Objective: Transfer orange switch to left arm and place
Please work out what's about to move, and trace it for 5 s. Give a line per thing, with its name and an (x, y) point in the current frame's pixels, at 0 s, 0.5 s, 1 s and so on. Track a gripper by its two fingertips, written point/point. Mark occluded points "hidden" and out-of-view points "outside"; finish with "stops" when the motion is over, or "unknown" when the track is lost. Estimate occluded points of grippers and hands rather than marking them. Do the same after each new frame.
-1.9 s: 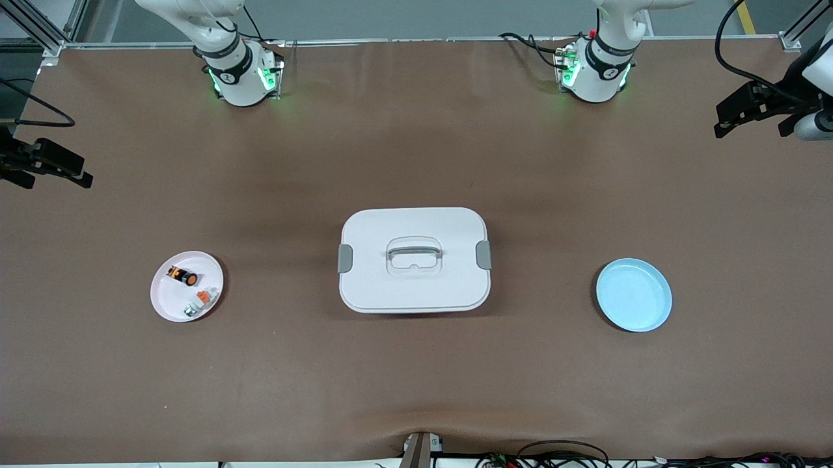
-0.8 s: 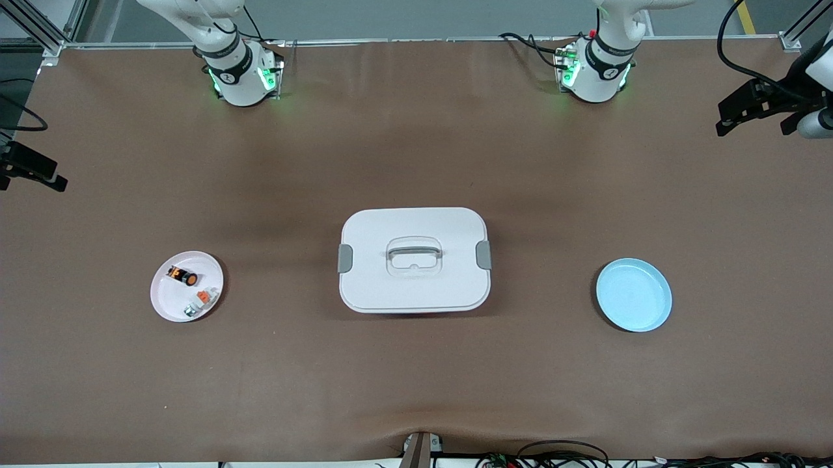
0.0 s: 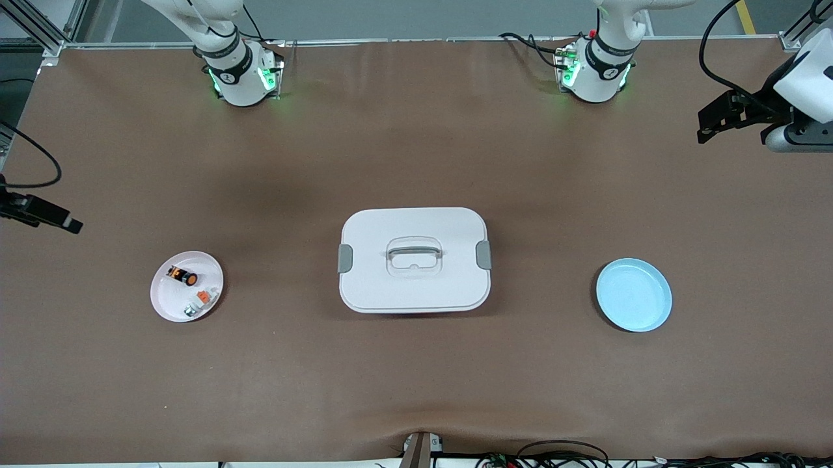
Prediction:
robot's left gripper: (700, 139)/(758, 140) (704, 143)/(763, 143) (711, 142)/(769, 142) (727, 140)/(784, 137) (723, 147)/(779, 144) (722, 167)/(778, 164) (723, 180)/(778, 177) (724, 181)/(778, 177) (717, 196)/(770, 193) (706, 205)/(758, 203) (704, 207)/(755, 205)
robot's right gripper: (40, 222)/(77, 228) (79, 237)/(106, 248) (108, 250)/(132, 263) (134, 264)/(158, 276) (143, 271)/(167, 283) (159, 271)/(181, 284) (166, 270)/(188, 283) (168, 271)/(191, 283) stops

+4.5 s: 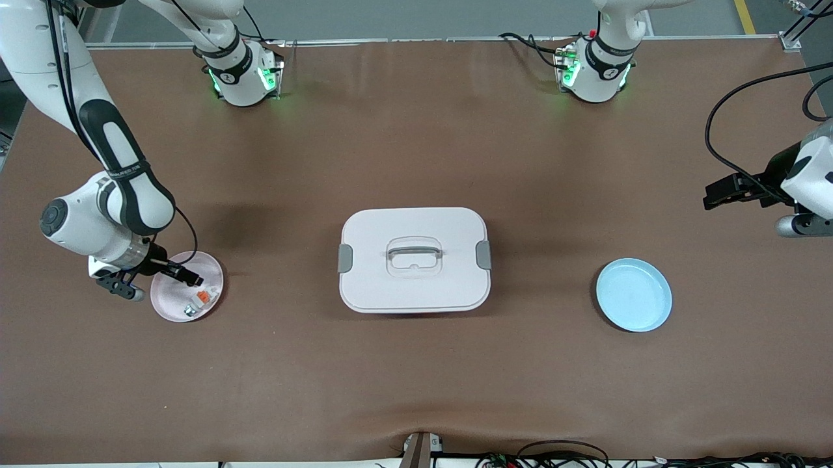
orange and black switch: (182, 276) (183, 275) (183, 275) (183, 274) (207, 273) (232, 270) (262, 253) (290, 246) (328, 230) (371, 218) (413, 214)
robot's left gripper: (707, 205)/(758, 203) (704, 207)/(755, 205) (704, 209)/(756, 207) (700, 209)/(751, 207) (699, 210)/(750, 209) (700, 210)/(751, 209) (696, 207)/(747, 206) (673, 201)/(719, 201) (630, 196)/(667, 190) (595, 187)/(627, 178) (545, 181)/(582, 176)
robot's right gripper: (174, 271)/(198, 281) (173, 272)/(197, 282) (174, 273)/(193, 281) (176, 271)/(195, 278) (186, 267)/(203, 277) (229, 261)/(244, 277) (260, 244)/(274, 267) (292, 235)/(302, 263) (329, 222)/(337, 253) (374, 206)/(379, 239) (423, 208)/(425, 241)

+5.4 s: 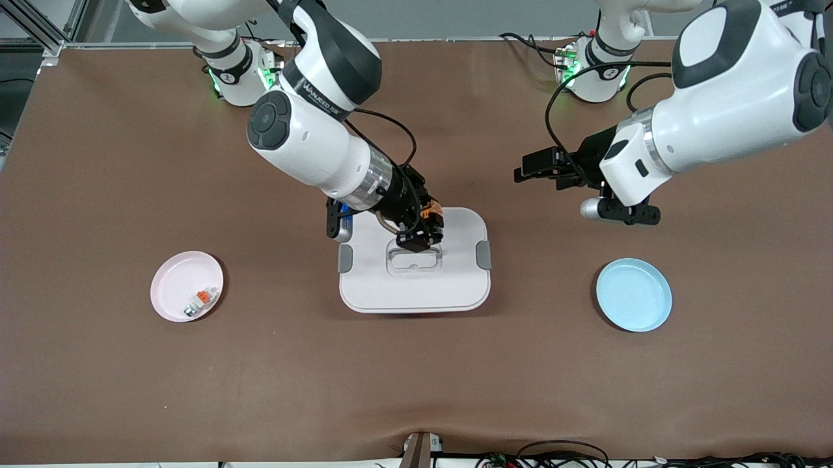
orange and black switch: (431, 216) (431, 217) (431, 218) (431, 219) (429, 221) (429, 222) (430, 220) (433, 218) (437, 215) (454, 216) (507, 223)
robot's left gripper: (516, 177)/(554, 185) (497, 196)/(529, 209) (460, 205)/(489, 218) (441, 225)/(470, 235) (429, 236)/(457, 245) (414, 225)/(443, 235) (411, 223)/(433, 230) (414, 224)/(427, 228) (418, 223)/(432, 228) (429, 210)/(444, 216) (490, 212)/(506, 217)

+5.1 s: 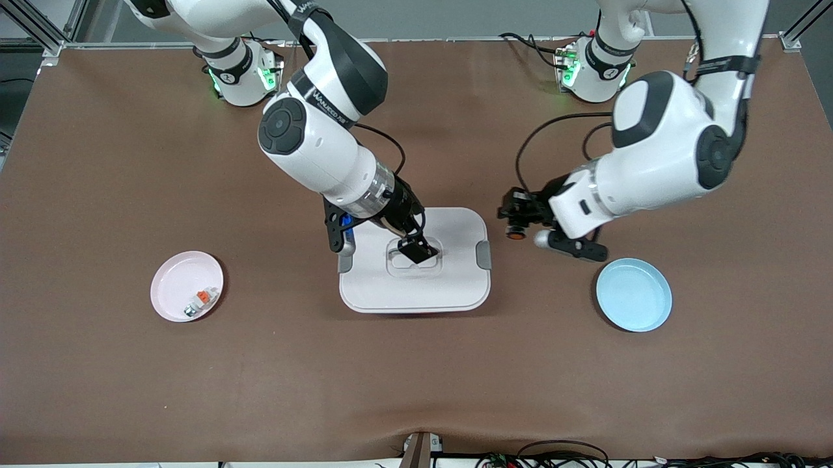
orange and black switch: (515, 224) (617, 240) (645, 261) (642, 272) (640, 282) (641, 285) (643, 288) (641, 290) stops
robot's left gripper: (501, 214)/(517, 219) (598, 236)/(615, 238) (628, 254)/(645, 254) (623, 277)/(638, 276) (631, 284)/(647, 283) (636, 287)/(651, 287) (639, 291)/(654, 291) (634, 291)/(649, 291) (625, 291)/(652, 290) (652, 293)/(691, 291) (722, 274)/(771, 267)
robot's right gripper: (419, 213)/(432, 253) (362, 209)/(394, 236) (286, 230)/(327, 244) (238, 246)/(282, 252) (165, 241)/(212, 243) (118, 238)/(167, 240) (85, 230)/(134, 233) (54, 224)/(105, 226) (53, 220)/(104, 222) (53, 211)/(105, 212) (47, 203)/(99, 205)

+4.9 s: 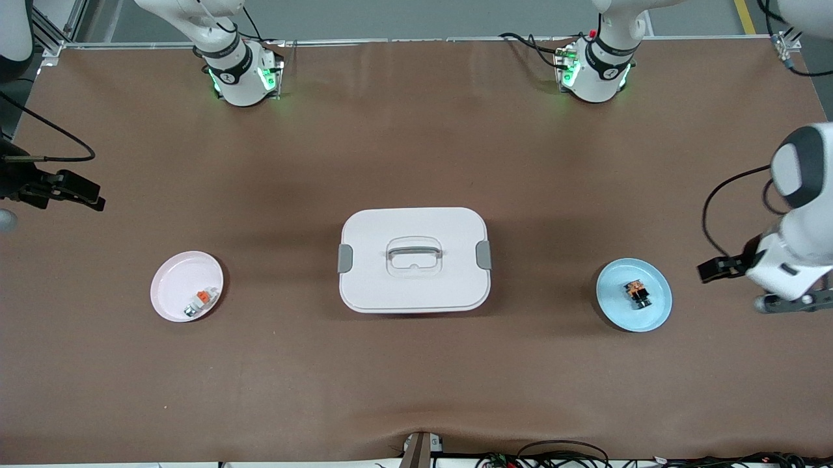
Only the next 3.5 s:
robot's left gripper: (705, 279)/(753, 274) (766, 224)/(822, 213) (768, 185)/(826, 173) (745, 154)/(805, 145) (726, 142)/(785, 135) (709, 134)/(767, 131) stops
robot's right gripper: (49, 204)/(101, 206) (33, 201)/(87, 204) (23, 200)/(79, 203) (24, 200)/(80, 203) (24, 200)/(80, 203) (31, 197)/(85, 199) stops

